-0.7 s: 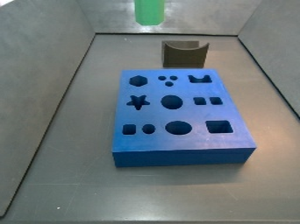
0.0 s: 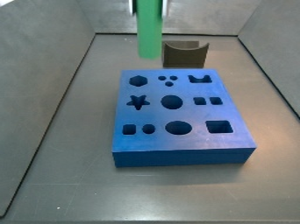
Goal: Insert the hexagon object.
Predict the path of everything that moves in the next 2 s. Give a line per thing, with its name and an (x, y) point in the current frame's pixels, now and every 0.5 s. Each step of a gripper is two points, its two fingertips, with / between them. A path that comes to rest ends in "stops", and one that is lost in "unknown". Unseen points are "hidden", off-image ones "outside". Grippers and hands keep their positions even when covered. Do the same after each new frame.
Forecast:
green hexagonal peg: (150, 24) (138, 50) (136, 57) (139, 59) (135, 67)
robot gripper: (133, 15)/(165, 17) (124, 43)/(148, 48) (124, 51)/(145, 56) (126, 53)/(147, 58) (123, 63)/(143, 69)

